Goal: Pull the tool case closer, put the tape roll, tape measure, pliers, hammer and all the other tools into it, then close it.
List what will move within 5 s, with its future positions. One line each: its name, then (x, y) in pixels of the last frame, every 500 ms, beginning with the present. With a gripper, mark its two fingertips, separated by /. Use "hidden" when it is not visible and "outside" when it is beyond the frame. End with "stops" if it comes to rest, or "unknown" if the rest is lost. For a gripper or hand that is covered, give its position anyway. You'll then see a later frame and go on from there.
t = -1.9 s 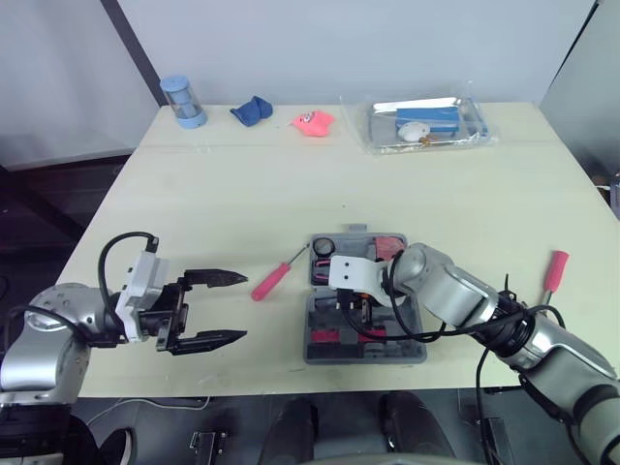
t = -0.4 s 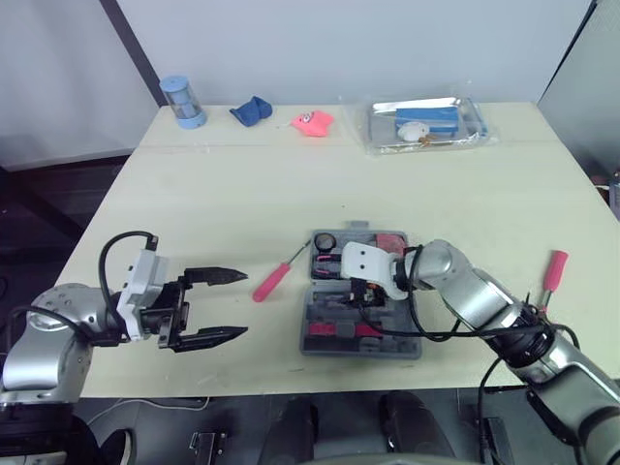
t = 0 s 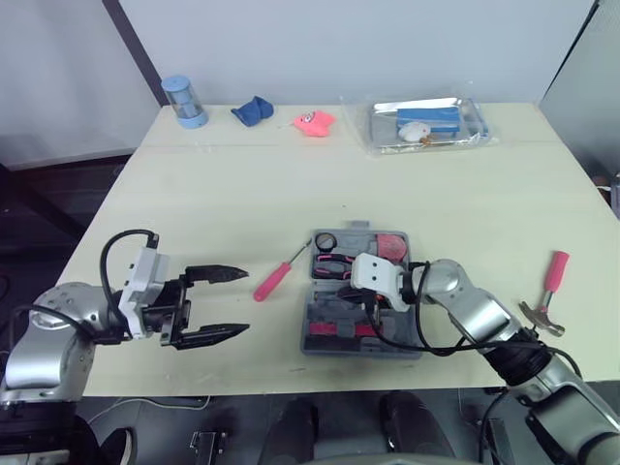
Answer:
left gripper: (249, 274)/(250, 325) (249, 272)/(249, 324) (248, 277)/(248, 327) (248, 275)/(248, 326) (248, 272)/(249, 324) (249, 272)/(251, 323) (219, 270)/(233, 307) (174, 319)/(203, 339) (164, 315)/(196, 333) (185, 294)/(214, 318) (250, 261)/(264, 303)
right gripper: (336, 292)/(336, 295) (340, 292)/(340, 295) (341, 293)/(341, 296) (342, 293)/(342, 297) (343, 294)/(343, 297) (349, 294)/(349, 297) (432, 275)/(432, 279) (583, 327)/(549, 339) (601, 346)/(562, 354) (602, 323)/(560, 328) (564, 304)/(537, 300)

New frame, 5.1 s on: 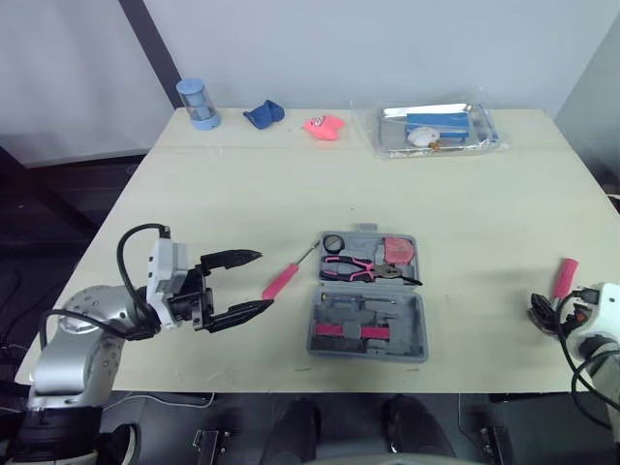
pink-handled hammer: (558, 300) (555, 297) (549, 294) (521, 289) (493, 284) (475, 280) (475, 277) (429, 289) (387, 299) (367, 311) (360, 311)
left gripper: (263, 254)/(274, 300) (295, 255)/(295, 313) (303, 253)/(299, 313) (299, 255)/(294, 316) (295, 258)/(290, 319) (291, 260)/(284, 321) (286, 263)/(277, 323) (270, 262)/(263, 320) (260, 271)/(251, 329) (252, 278)/(242, 335) (245, 282)/(238, 338)
right gripper: (556, 300)/(533, 294) (554, 305)/(536, 301) (553, 309)/(540, 310) (528, 303)/(516, 306) (502, 298)/(492, 301) (488, 293)/(479, 297) (489, 289)/(482, 294) (451, 289)/(449, 299) (406, 294)/(404, 304) (383, 305)/(383, 315) (375, 306)/(375, 316)

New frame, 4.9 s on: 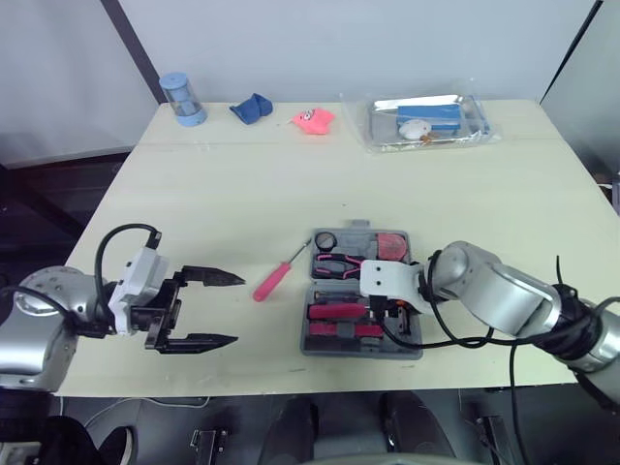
left gripper: (246, 282)/(238, 338) (243, 281)/(236, 336) (246, 277)/(238, 334) (254, 276)/(245, 334) (256, 275)/(249, 333) (234, 270)/(241, 316) (201, 280)/(222, 310) (186, 293)/(216, 310) (225, 277)/(254, 293) (263, 261)/(293, 276) (276, 258)/(302, 271)
right gripper: (376, 305)/(376, 316) (374, 307)/(374, 317) (371, 300)/(377, 325) (344, 296)/(349, 304) (356, 307)/(356, 311) (422, 290)/(422, 293) (507, 298)/(493, 305) (559, 315)/(526, 333) (519, 287)/(492, 318) (478, 260)/(457, 302) (464, 259)/(447, 306)

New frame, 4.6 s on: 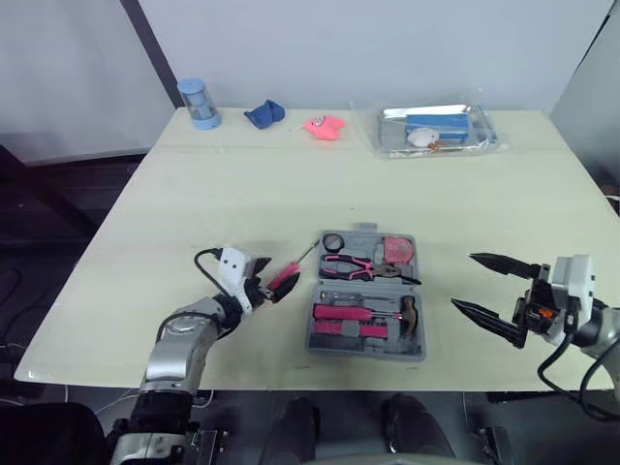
pink-handled screwdriver: (288, 271) (289, 270) (290, 268) (292, 268) (292, 268) (294, 265) (282, 265) (282, 277) (294, 294) (318, 314) (338, 331)
left gripper: (271, 258)/(300, 272) (277, 258)/(302, 271) (282, 259)/(304, 269) (288, 259)/(306, 268) (292, 258)/(310, 266) (294, 260)/(303, 265) (282, 260)/(291, 266) (284, 271)/(291, 279) (297, 286)/(303, 297) (319, 305)/(323, 319) (338, 322)/(340, 337)
right gripper: (470, 255)/(450, 299) (463, 260)/(447, 308) (456, 266)/(443, 316) (450, 270)/(439, 322) (448, 268)/(436, 322) (443, 262)/(431, 316) (438, 262)/(428, 317) (439, 264)/(430, 319) (440, 267)/(432, 322) (453, 280)/(445, 334) (463, 291)/(455, 344)

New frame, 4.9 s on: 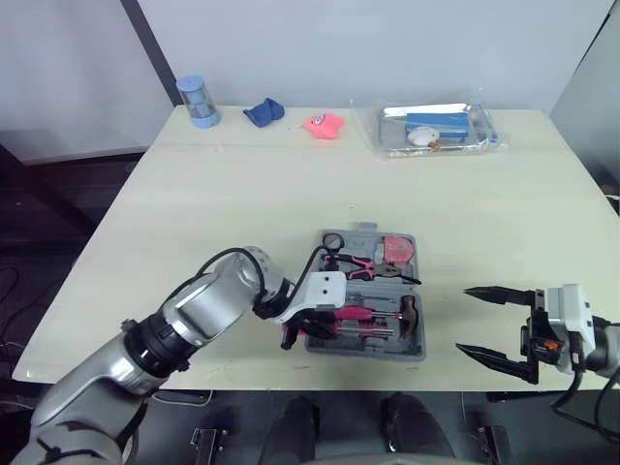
pink-handled screwdriver: (336, 330) (347, 334) (358, 339) (366, 342) stops
left gripper: (336, 321)/(338, 336) (345, 326)/(346, 341) (353, 330)/(354, 345) (360, 334)/(360, 349) (360, 333)/(360, 349) (362, 331)/(363, 350) (365, 315)/(365, 340) (368, 299)/(367, 330) (369, 300)/(369, 325) (370, 309)/(370, 323) (368, 326)/(368, 336)
right gripper: (463, 291)/(455, 344) (464, 293)/(456, 346) (466, 295)/(456, 349) (467, 298)/(456, 351) (467, 300)/(456, 354) (461, 302)/(454, 360) (461, 301)/(454, 359) (461, 300)/(453, 357) (460, 297)/(452, 354) stops

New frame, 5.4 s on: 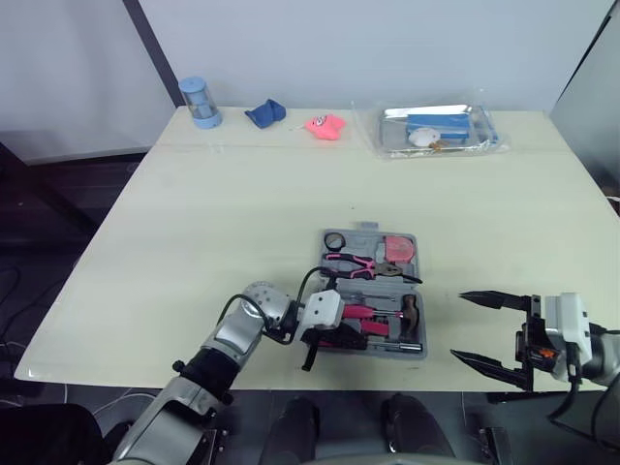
grey tool case: (368, 294) (368, 294) (368, 294) (368, 294) (368, 294) (367, 294) (367, 294) (366, 297) (365, 309) (366, 314) (366, 318)
clear voltage tester screwdriver: (358, 296) (358, 296) (358, 296) (358, 296) (358, 296) (356, 296) (356, 296) (355, 299) (355, 312) (355, 316) (356, 320)
pink-handled hammer: (367, 313) (367, 313) (367, 313) (367, 313) (367, 313) (365, 313) (365, 313) (364, 317) (364, 330) (365, 335) (365, 339)
pink-handled screwdriver: (364, 343) (364, 343) (364, 343) (364, 343) (364, 343) (362, 343) (362, 343) (362, 348) (363, 363) (364, 369) (364, 374)
left gripper: (366, 340)/(366, 346) (367, 343)/(367, 348) (352, 314)/(352, 319) (321, 289)/(320, 293) (296, 274)/(296, 277) (311, 280)/(311, 283) (319, 281)/(319, 283) (321, 282)/(321, 285) (319, 297)/(319, 300) (319, 301)/(319, 304) (319, 304)/(319, 307)
right gripper: (459, 294)/(449, 350) (459, 291)/(449, 347) (462, 284)/(449, 331) (445, 285)/(438, 310) (425, 288)/(425, 292) (412, 287)/(412, 290) (411, 287)/(411, 290) (410, 290)/(410, 293) (409, 299)/(409, 302) (410, 304)/(410, 307) (411, 308)/(411, 311)

